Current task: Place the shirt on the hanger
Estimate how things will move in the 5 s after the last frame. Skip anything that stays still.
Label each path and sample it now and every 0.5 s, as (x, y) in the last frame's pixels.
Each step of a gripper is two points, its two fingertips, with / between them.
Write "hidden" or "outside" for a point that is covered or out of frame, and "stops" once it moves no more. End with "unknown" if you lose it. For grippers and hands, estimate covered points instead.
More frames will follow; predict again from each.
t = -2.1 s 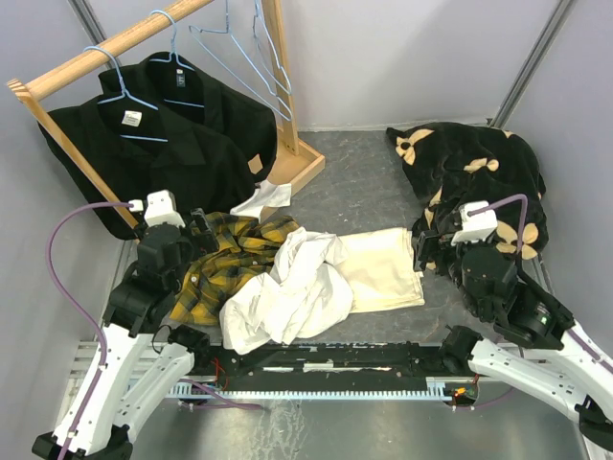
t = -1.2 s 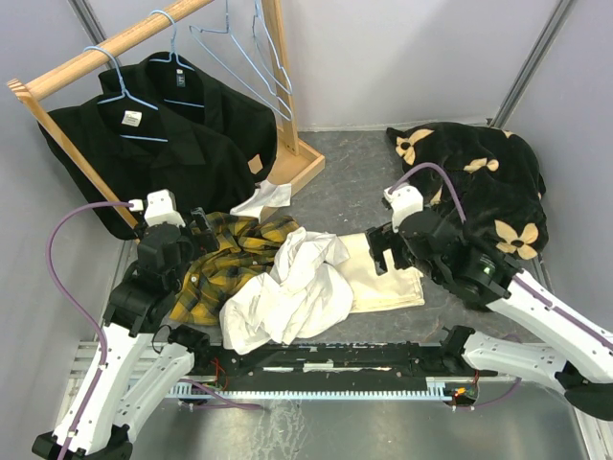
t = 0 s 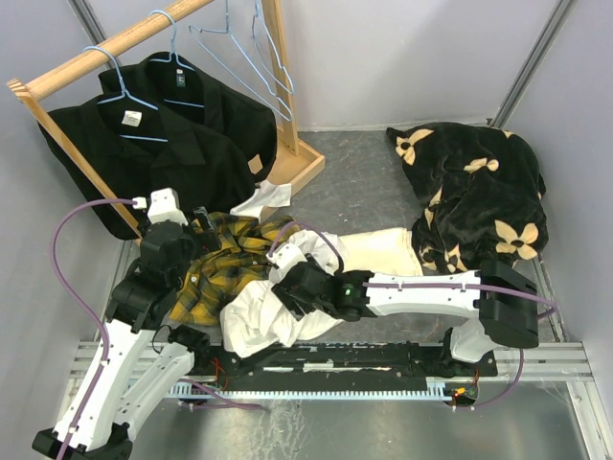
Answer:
white shirt: (285, 287) (306, 273) (327, 254) (353, 211) (375, 177) (385, 157) (391, 143) (371, 165) (371, 172) stops
yellow plaid shirt: (232, 266) (235, 265) (254, 275) (286, 270) (298, 265) (282, 265) (268, 265) stops
robot's left gripper: (178, 234)/(213, 225) (178, 234)/(213, 225) (179, 232)/(214, 224) (202, 223)/(235, 220) (207, 224)/(240, 222) (205, 227)/(238, 225) (201, 233)/(234, 230) stops
robot's right gripper: (292, 301)/(310, 282) (329, 272)/(329, 272) (351, 232)/(351, 232) (373, 189)/(373, 189) (381, 96)/(381, 96) (422, 36)/(422, 36) (405, 33)/(405, 33) (373, 118)/(406, 111) (399, 149)/(437, 142) (323, 266)/(351, 250) (284, 304)/(313, 289)

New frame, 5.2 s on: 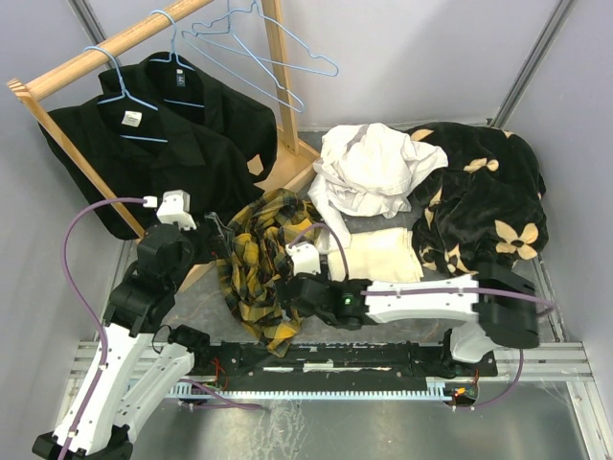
yellow plaid shirt: (268, 265) (280, 260) (312, 248) (305, 251) (302, 259) (299, 263) (298, 263) (299, 260) (301, 255) (306, 249) (307, 251)
robot's left gripper: (198, 234)/(231, 231) (196, 234)/(229, 230) (209, 222)/(241, 222) (223, 220)/(254, 223) (216, 221)/(247, 221) (216, 227)/(248, 227) (217, 228)/(249, 228) (216, 231)/(247, 230) (225, 229)/(254, 230) (247, 233)/(273, 232) (274, 252)/(299, 254)
robot's right gripper: (283, 303)/(312, 290) (302, 286)/(302, 286) (328, 227)/(328, 227) (317, 215)/(317, 215) (299, 233)/(317, 227) (329, 232)/(349, 206) (317, 275)/(320, 243) (309, 249)/(310, 246) (322, 198)/(322, 198) (359, 188)/(359, 188) (358, 196)/(358, 196)

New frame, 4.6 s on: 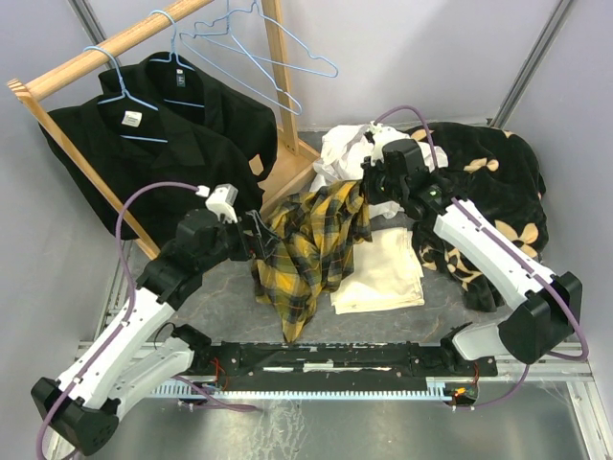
yellow plaid shirt: (308, 247) (307, 253) (308, 247) (309, 241) (314, 235) (328, 230) (342, 225) (357, 215) (339, 204) (331, 198) (345, 195)
robot's left gripper: (254, 238)/(280, 238) (277, 255)/(303, 257) (248, 259)/(276, 258) (263, 269)/(263, 269) (236, 226)/(236, 226) (213, 214)/(213, 214) (232, 216)/(232, 216) (261, 188)/(261, 188) (233, 180)/(233, 180) (198, 155)/(198, 155) (218, 159)/(218, 159)
robot's right gripper: (361, 189)/(361, 189) (357, 197)/(357, 197) (357, 197)/(357, 197) (361, 196)/(361, 196) (384, 171)/(384, 171) (416, 165)/(416, 165) (428, 164)/(428, 164) (460, 145)/(460, 145) (462, 136)/(462, 136) (458, 134)/(458, 134) (481, 128)/(481, 128)

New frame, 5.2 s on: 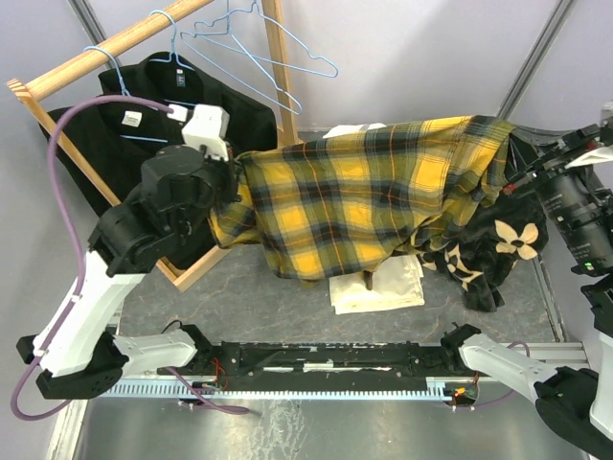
yellow plaid shirt: (356, 194) (347, 225) (326, 261) (313, 281) (311, 282) (311, 282) (311, 282) (312, 281) (321, 276) (337, 248) (321, 278)
robot's left gripper: (241, 165)/(241, 165) (228, 196)/(263, 199) (169, 218)/(208, 209) (183, 221)/(222, 215) (209, 226)/(246, 226) (208, 226)/(245, 226) (212, 228)/(249, 229) (213, 229)/(250, 231) (209, 229)/(245, 230) (204, 230)/(240, 230) (193, 230)/(230, 228)
robot's right gripper: (494, 118)/(494, 118) (397, 135)/(397, 135) (270, 229)/(273, 225) (303, 233)/(326, 207) (340, 254)/(365, 230) (335, 286)/(345, 257) (340, 300)/(342, 270) (339, 277)/(339, 277) (357, 210)/(357, 210) (380, 142)/(380, 142) (293, 207)/(293, 207)

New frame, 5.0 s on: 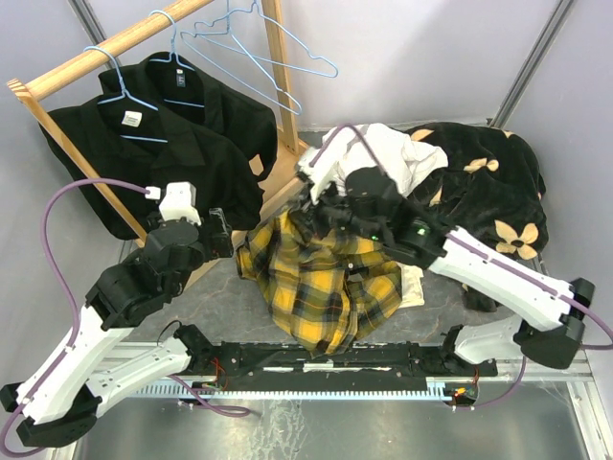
yellow plaid shirt: (321, 279) (320, 277) (320, 275) (320, 274) (321, 274) (323, 271) (322, 272) (322, 272) (322, 272) (322, 272) (321, 265)
robot's left gripper: (192, 230)/(229, 228) (194, 229)/(232, 227) (236, 230)/(269, 233) (287, 267)/(317, 275) (307, 278)/(330, 284) (264, 262)/(264, 262) (266, 262)/(266, 262) (266, 262)/(266, 262) (266, 263)/(266, 263) (255, 260)/(271, 258) (237, 240)/(261, 234)
robot's right gripper: (290, 211)/(290, 211) (311, 236)/(332, 215) (367, 256)/(391, 238) (379, 266)/(404, 253) (380, 271)/(404, 260) (368, 273)/(389, 261) (328, 283)/(336, 258) (297, 288)/(296, 264) (292, 271)/(292, 261) (294, 252)/(294, 252) (301, 216)/(301, 216)

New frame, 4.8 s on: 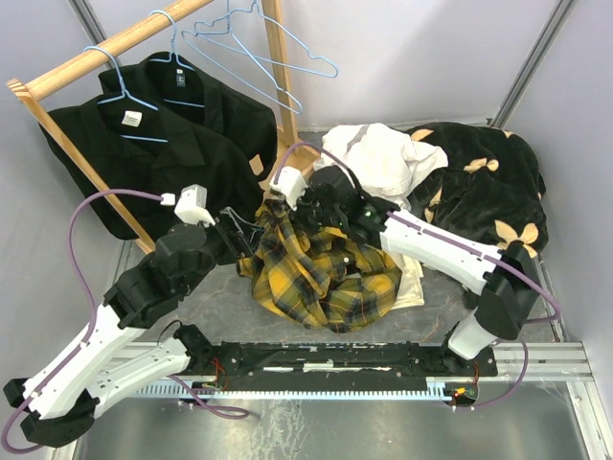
yellow plaid shirt: (319, 267) (330, 249) (350, 213) (369, 178) (372, 188) (358, 214) (348, 233) (351, 236) (345, 238) (321, 238) (315, 240)
robot's left gripper: (240, 234)/(264, 228) (236, 232)/(262, 228) (230, 224)/(256, 220) (223, 224)/(250, 220) (226, 224)/(253, 220) (222, 225)/(250, 221) (264, 240)/(292, 242) (308, 259)/(335, 264) (297, 262)/(297, 262) (247, 216)/(247, 216) (241, 220)/(272, 219)
robot's right gripper: (290, 220)/(290, 220) (332, 150)/(332, 150) (423, 27)/(423, 27) (457, 6)/(457, 6) outside (358, 56)/(358, 56) (352, 121)/(352, 121) (373, 138)/(373, 138) (382, 148)/(382, 148) (395, 159)/(395, 159) (379, 184)/(379, 184)

